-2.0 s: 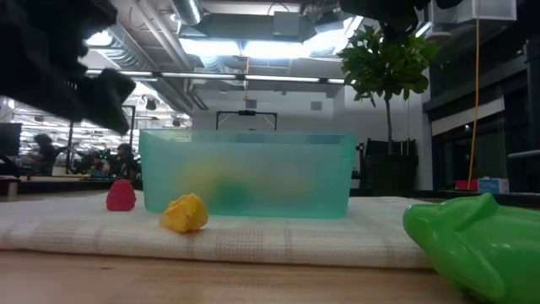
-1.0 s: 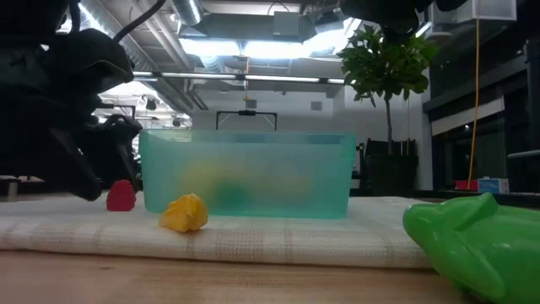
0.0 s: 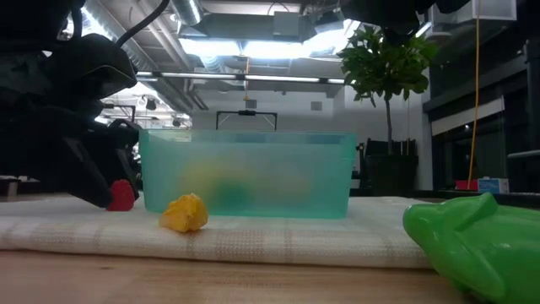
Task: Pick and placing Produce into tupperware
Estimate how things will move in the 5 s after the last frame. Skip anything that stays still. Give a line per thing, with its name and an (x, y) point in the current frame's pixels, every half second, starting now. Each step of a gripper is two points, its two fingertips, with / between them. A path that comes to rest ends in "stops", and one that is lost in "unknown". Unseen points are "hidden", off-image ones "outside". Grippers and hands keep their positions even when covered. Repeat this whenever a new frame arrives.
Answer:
red raspberry: (121, 196) (122, 196) (123, 196) (105, 144) (103, 88) (104, 41) (109, 29) (145, 27) (189, 26) (228, 36) (241, 85)
robot's left gripper: (134, 197)/(109, 200) (133, 198)/(122, 199) (132, 198)/(123, 199) (111, 146)/(100, 143) (113, 88)/(104, 84) (114, 38)/(104, 31) (116, 29)/(106, 21) (137, 32)/(129, 25) (184, 19)/(176, 12) (237, 24)/(231, 16) (247, 92)/(242, 87)
robot's right gripper: outside/(339, 2) outside/(340, 2) outside/(340, 5) outside/(341, 7) outside/(341, 7) outside/(341, 6) outside/(340, 5) outside outside outside/(332, 19) outside/(345, 9)

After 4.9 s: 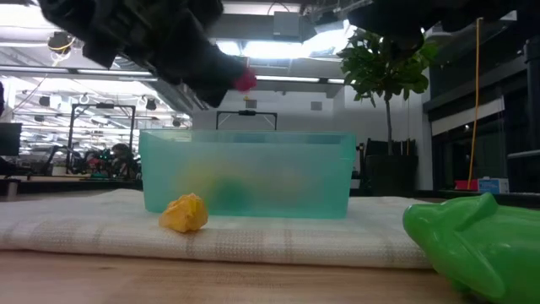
red raspberry: (243, 80) (234, 102) (234, 146) (267, 183) (288, 192) stops
robot's left gripper: (248, 76)/(243, 69) (234, 112)/(229, 109) (227, 154)/(220, 151) (245, 140)/(232, 134) (210, 74)/(189, 58) (153, 7)/outside outside outside outside stops
robot's right gripper: outside/(344, 9) outside/(345, 11) outside/(346, 15) outside/(347, 17) outside/(373, 13) outside outside outside outside outside outside/(510, 59)

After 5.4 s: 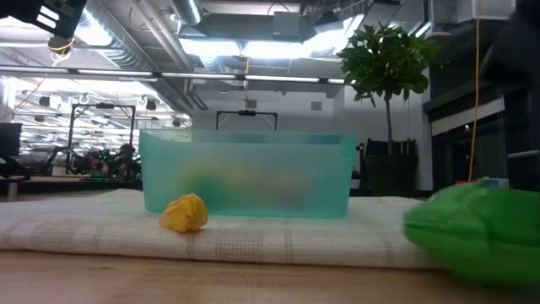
green toy pea pod: (494, 236) (502, 241) (502, 248) (502, 248) (501, 247) (500, 245) (521, 246) (525, 249) (525, 249) (532, 254) (535, 256)
robot's right gripper: outside outside outside/(534, 147) outside outside outside outside/(538, 166) outside outside outside outside

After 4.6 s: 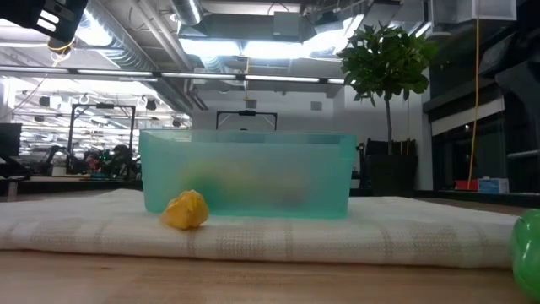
green toy pea pod: (533, 255) (535, 256) (536, 262) (537, 273) (516, 170) (488, 39) hidden hidden hidden (201, 18) (159, 27)
robot's right gripper: outside outside outside outside outside (493, 26)/(470, 48) outside outside outside (143, 7)/(163, 28) (121, 18)/(141, 36)

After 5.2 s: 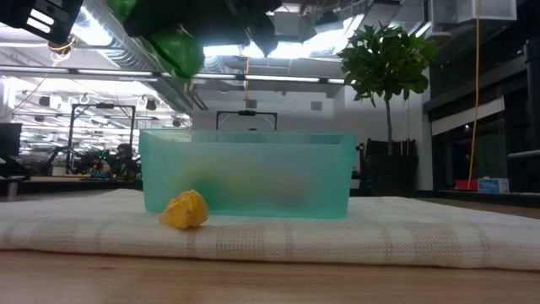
green toy pea pod: (160, 34) (181, 61) (272, 8) (289, 27) (305, 44) (311, 53) (310, 70) (302, 92) (297, 106) (288, 134) (268, 189)
robot's left gripper: outside outside outside outside outside (45, 3)/outside (44, 5)/outside (44, 12)/outside stops
robot's right gripper: (127, 26)/(147, 42) (149, 48)/(167, 60) outside/(245, 14) (277, 19)/(282, 32) (283, 34)/(291, 44) (281, 57)/(289, 68) (294, 65)/(301, 74) (270, 89)/(278, 97) (269, 116)/(273, 120) (266, 111)/(271, 118) (246, 50)/(254, 69)

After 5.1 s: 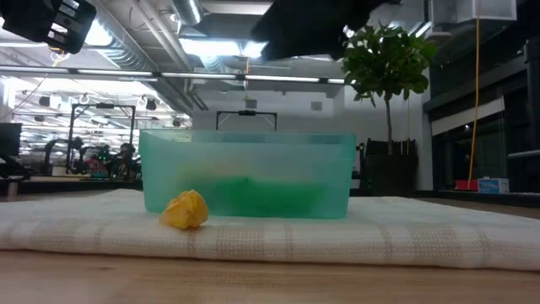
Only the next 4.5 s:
robot's left gripper: (43, 13)/outside (42, 12)/outside (40, 13)/outside (61, 50)/(5, 15) (32, 88)/outside outside outside outside outside outside
robot's right gripper: (249, 34)/(256, 54) outside/(297, 19) (328, 10)/(327, 27) (373, 19)/(369, 31) (373, 19)/(369, 31) (374, 26)/(370, 38) (374, 21)/(370, 35) (373, 26)/(370, 39) stops

